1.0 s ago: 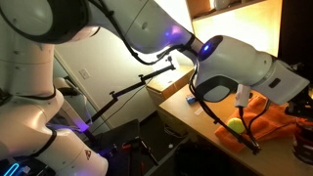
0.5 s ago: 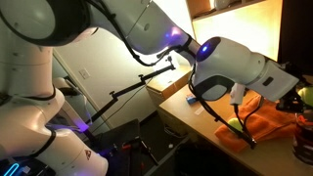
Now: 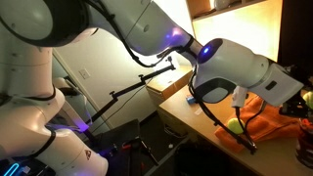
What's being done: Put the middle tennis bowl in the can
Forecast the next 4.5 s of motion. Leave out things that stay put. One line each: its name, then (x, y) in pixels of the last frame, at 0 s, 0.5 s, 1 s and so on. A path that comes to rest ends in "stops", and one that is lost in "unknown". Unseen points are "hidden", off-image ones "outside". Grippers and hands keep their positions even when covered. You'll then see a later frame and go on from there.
yellow tennis ball: (310, 100) hidden hidden (311, 95) (311, 102) (311, 109) (311, 116) (311, 120) hidden hidden
dark can with red label: (307, 143) (307, 142) (307, 142) (307, 142) (307, 142) (307, 142) (306, 143) (305, 147) hidden (306, 123)

